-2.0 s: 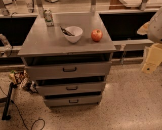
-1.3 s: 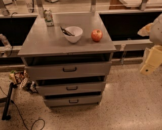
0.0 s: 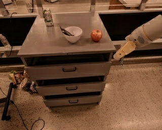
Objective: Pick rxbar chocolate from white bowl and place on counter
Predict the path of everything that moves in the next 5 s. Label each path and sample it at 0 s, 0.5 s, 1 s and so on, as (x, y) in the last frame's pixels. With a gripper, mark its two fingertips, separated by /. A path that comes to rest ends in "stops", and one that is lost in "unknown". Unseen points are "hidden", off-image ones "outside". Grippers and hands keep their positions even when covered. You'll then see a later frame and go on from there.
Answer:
robot gripper with yellow fingers: (114, 57)/(126, 38) (114, 56)/(125, 36) (114, 54)/(125, 30) (114, 52)/(124, 24) (109, 50)/(120, 23) (100, 48)/(111, 20) (84, 45)/(97, 15) (70, 44)/(86, 14) (63, 43)/(79, 14) (60, 43)/(75, 14) (56, 43)/(71, 15)

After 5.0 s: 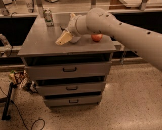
black chocolate rxbar: (67, 32) (67, 32) (67, 32) (67, 32) (68, 32) (70, 32) (71, 32) (68, 28) (62, 22) (59, 14) (57, 7)
white bowl: (73, 34) (73, 34) (73, 34) (73, 34) (74, 34) (75, 33) (76, 33) (74, 33) (69, 32) (66, 31) (66, 30)
robot gripper with yellow fingers: (56, 43)/(71, 15) (54, 42)/(69, 16) (54, 42)/(69, 17) (56, 40)/(69, 20) (61, 36)/(68, 25) (65, 33)/(68, 29) (67, 32)/(69, 28) (64, 26)/(66, 23) (59, 18)/(61, 14) (56, 10)/(59, 7) (54, 3)/(56, 0)

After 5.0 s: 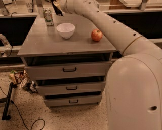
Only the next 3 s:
black chocolate rxbar: (57, 7) (50, 6) (41, 10) (37, 17) (40, 27) (43, 38) (44, 42)
robot gripper with yellow fingers: (54, 3)/(56, 0) (47, 1)/(50, 0) (39, 4)/(41, 1) (33, 11)/(37, 4) (32, 24)/(38, 8) (30, 36)/(40, 12) (36, 38)/(48, 12)

